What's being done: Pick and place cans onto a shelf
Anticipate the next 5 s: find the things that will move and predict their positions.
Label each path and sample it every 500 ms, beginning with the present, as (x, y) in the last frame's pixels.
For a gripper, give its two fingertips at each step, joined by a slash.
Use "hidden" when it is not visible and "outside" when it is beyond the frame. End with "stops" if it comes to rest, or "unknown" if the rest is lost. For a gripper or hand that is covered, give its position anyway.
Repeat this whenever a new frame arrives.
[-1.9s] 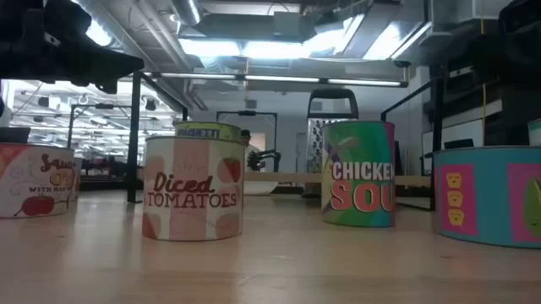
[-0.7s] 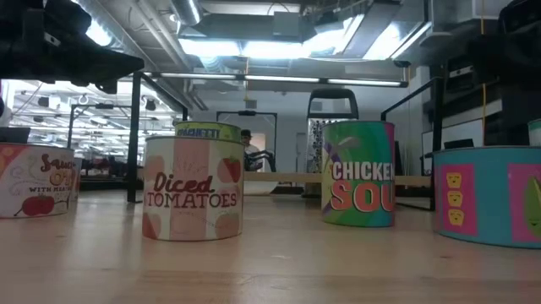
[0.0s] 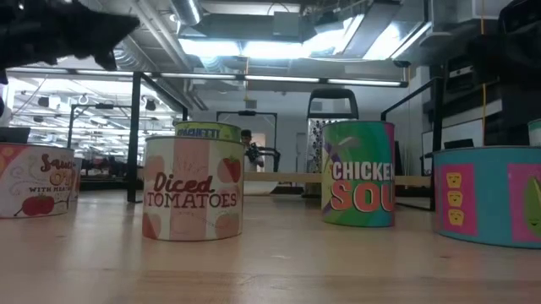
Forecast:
yellow spaghetti sauce can: (208, 171) (208, 171) (208, 171) (208, 171) (208, 171) (208, 171) (208, 171) (207, 171) (205, 171) (218, 151) (255, 89)
robot's left gripper: (138, 18)/(138, 18) outside outside outside (254, 16)/(249, 7) (239, 68)/(231, 64) (212, 120)/(205, 121) (199, 134)/(191, 136) (196, 134)/(196, 134) (202, 127)/(202, 127) (261, 38)/(261, 38)

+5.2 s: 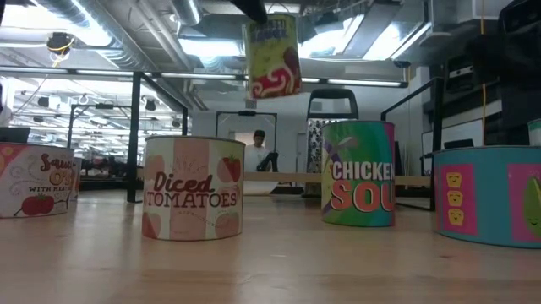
yellow spaghetti sauce can: (272, 57) (260, 79) (247, 101) (237, 121) (232, 132) (228, 143) (225, 149) stops
robot's left gripper: (266, 23)/(266, 23) (233, 59)/(233, 59) (233, 83)/(233, 83) (234, 105)/(234, 105) (225, 130)/(225, 130) (221, 131)/(220, 131) (223, 132)/(221, 130) (224, 131)/(222, 130) (225, 124)/(223, 123) (225, 124)/(223, 122) (250, 86)/(249, 83)

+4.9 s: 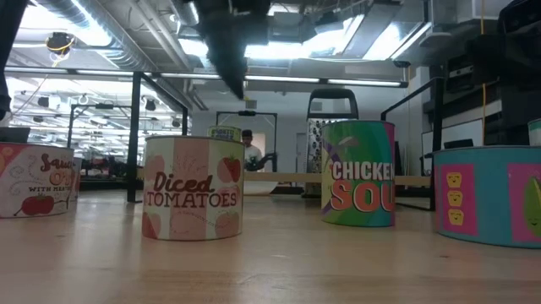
striped diced tomatoes can: (194, 188) (194, 188) (194, 188) (194, 188) (192, 188) (188, 188) (183, 188) (190, 181) (256, 101) (292, 72) (274, 139)
robot's left gripper: (244, 98)/(243, 96) (234, 30)/(233, 20) outside outside (200, 92)/(197, 77) (190, 124)/(185, 118) (186, 160)/(179, 162) (191, 159)/(191, 159) (273, 45)/(273, 45) (294, 45)/(294, 45) (278, 132)/(278, 132)

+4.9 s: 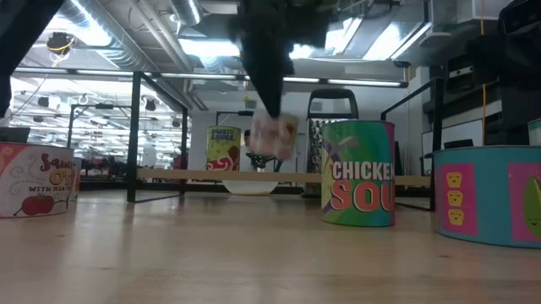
striped diced tomatoes can: (274, 136) (276, 153) stops
white Saucy O's can: (29, 181) (29, 181) (29, 181) (29, 181) (29, 181) (29, 181) (27, 181) (24, 180) (21, 180) (71, 157) (157, 120)
robot's left gripper: (277, 118)/(277, 118) (274, 140)/(274, 140) (272, 142)/(271, 141) (272, 139)/(271, 137) (269, 115)/(269, 113) (174, 61)/(176, 54) (44, 61)/(51, 61) (44, 130)/(52, 134) (43, 160)/(51, 166) (44, 165)/(45, 166) (152, 78)/(152, 77)

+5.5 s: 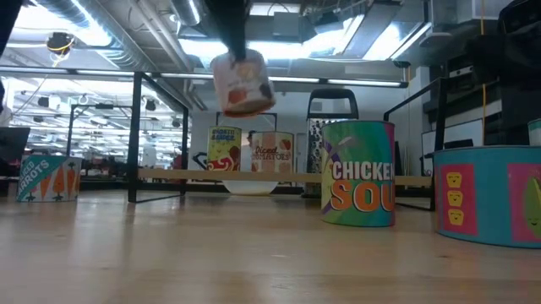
white Saucy O's can: (243, 83) (233, 109) (222, 136) (218, 146) (218, 146) (219, 150) stops
robot's left gripper: (242, 60)/(242, 60) (217, 102)/(217, 102) (217, 130)/(216, 130) (217, 131)/(217, 131) (217, 131)/(217, 131) (220, 131)/(218, 131) (219, 129)/(217, 129) (211, 86)/(209, 84) (197, 34)/(194, 27) (226, 40)/(223, 32) (233, 99)/(229, 93)
robot's right gripper: (480, 39)/(470, 43) (480, 39)/(470, 43) (480, 39)/(470, 43) (480, 39)/(470, 43) (480, 39)/(470, 43) (480, 39)/(470, 43) (480, 39)/(470, 43) (480, 39)/(470, 43) (480, 28)/(470, 32) outside outside

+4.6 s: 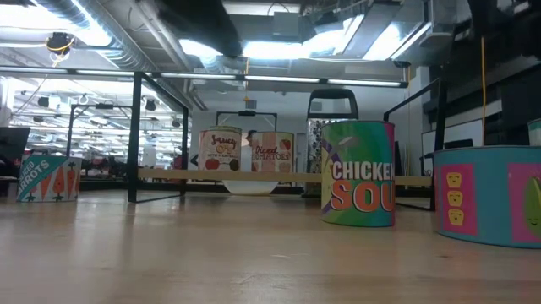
green chicken soup can: (358, 173) (358, 173) (358, 173) (358, 173) (356, 173) (352, 173) (344, 173) (339, 172) (341, 138) (345, 96) (308, 18)
robot's left gripper: (238, 54)/(235, 46) (224, 99)/(218, 92) (199, 86)/(187, 76) (205, 76)/(194, 64) stops
robot's right gripper: outside outside outside (391, 22)/(359, 42) (379, 108)/(348, 118) (366, 131)/(345, 135) (354, 135)/(344, 137) (350, 136)/(348, 136) (355, 129)/(354, 130) (360, 47)/(359, 48) outside

